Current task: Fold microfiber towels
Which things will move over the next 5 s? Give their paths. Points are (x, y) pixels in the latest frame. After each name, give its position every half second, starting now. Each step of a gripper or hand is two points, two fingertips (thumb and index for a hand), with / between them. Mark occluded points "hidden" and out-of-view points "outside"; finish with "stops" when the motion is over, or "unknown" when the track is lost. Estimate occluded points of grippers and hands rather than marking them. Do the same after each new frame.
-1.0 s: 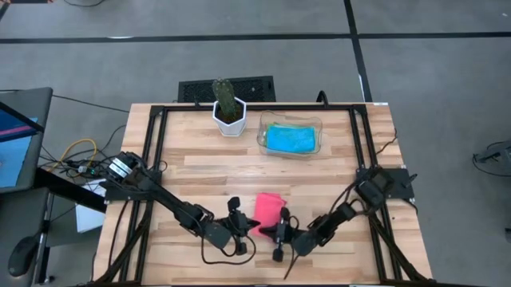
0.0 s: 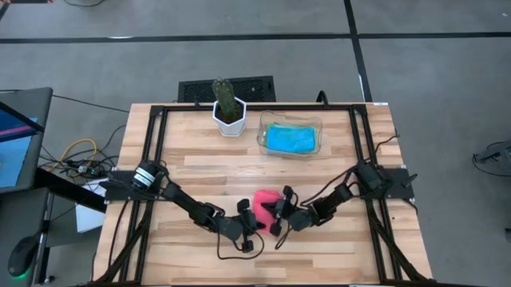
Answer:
pink microfiber towel: (267, 212) (269, 212) (269, 211) (266, 211) (267, 211) (267, 212) (271, 181) (276, 143) (282, 123) (281, 127) (278, 128)
robot's left gripper: (266, 226)/(266, 226) (268, 203)/(268, 203) (270, 202)/(270, 202) (268, 205)/(268, 205) (252, 214)/(252, 214) (245, 216)/(245, 216) (241, 220)/(241, 220) (238, 219)/(238, 219) (237, 218)/(237, 218) stops
robot's right gripper: (262, 205)/(263, 204) (275, 220)/(276, 219) (280, 235)/(280, 234) (282, 201)/(284, 192) (270, 199)/(270, 186) (269, 202)/(269, 196) (264, 187)/(264, 186) (271, 131)/(271, 130) (289, 120)/(289, 120) (288, 118)/(289, 118) (278, 127)/(278, 127)

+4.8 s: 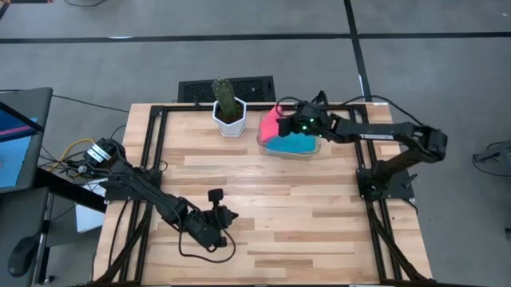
pink microfiber towel: (275, 124) (283, 133) (287, 136) stops
human hand: outside outside outside outside outside outside outside outside outside (4, 285)/(15, 274) (2, 276)/(14, 262)
robot's left gripper: (239, 215)/(239, 215) (239, 215)/(239, 215) (239, 215)/(239, 215) (240, 206)/(240, 206) (202, 154)/(202, 154) (196, 156)/(196, 156) (200, 171)/(200, 171) stops
robot's right gripper: (277, 120)/(277, 120) (290, 131)/(291, 131) (299, 139)/(303, 138) (297, 125)/(305, 121) (317, 130)/(319, 121) (332, 144)/(332, 137) (325, 148)/(325, 143) stops

